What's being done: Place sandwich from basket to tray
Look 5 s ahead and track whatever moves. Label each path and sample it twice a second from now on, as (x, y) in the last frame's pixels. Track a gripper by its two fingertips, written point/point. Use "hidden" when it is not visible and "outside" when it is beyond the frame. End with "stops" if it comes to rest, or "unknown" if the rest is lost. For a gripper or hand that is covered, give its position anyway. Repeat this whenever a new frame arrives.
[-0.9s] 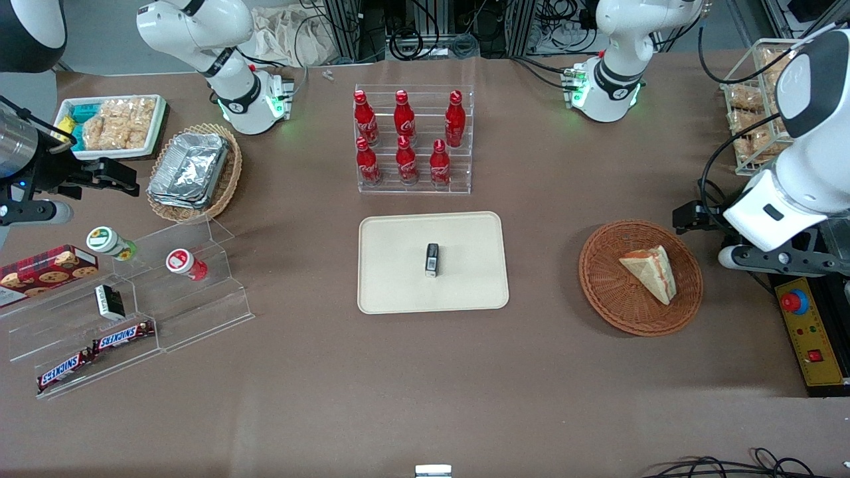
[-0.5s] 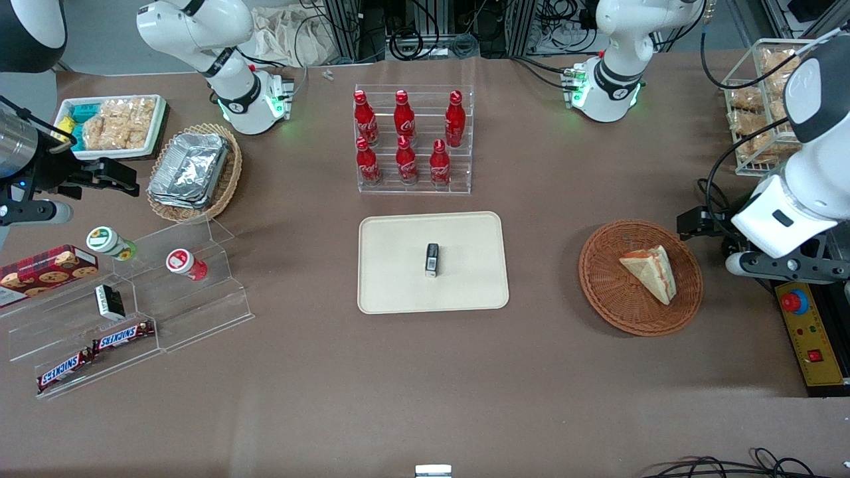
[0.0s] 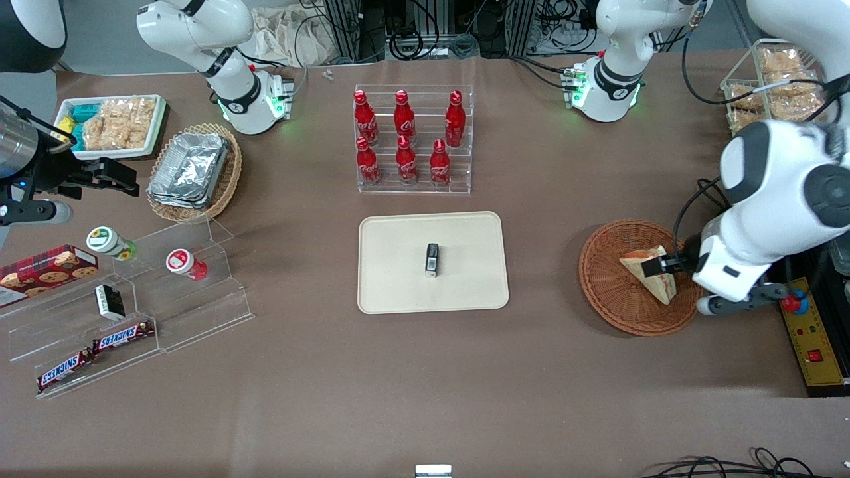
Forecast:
wrapped triangular sandwich: (651, 272) (651, 272) (650, 275) (648, 278) (662, 268) (621, 251) hidden hidden hidden hidden (485, 268)
gripper: (648, 280)/(691, 269) (650, 278)/(685, 262) (640, 282)/(669, 263) (641, 285)/(656, 272) (661, 278)/(669, 272) (638, 251)/(647, 245) (501, 257)/(509, 256) (481, 259)/(489, 259) (481, 262)/(492, 262) (468, 272)/(503, 272) (529, 277)/(574, 269)

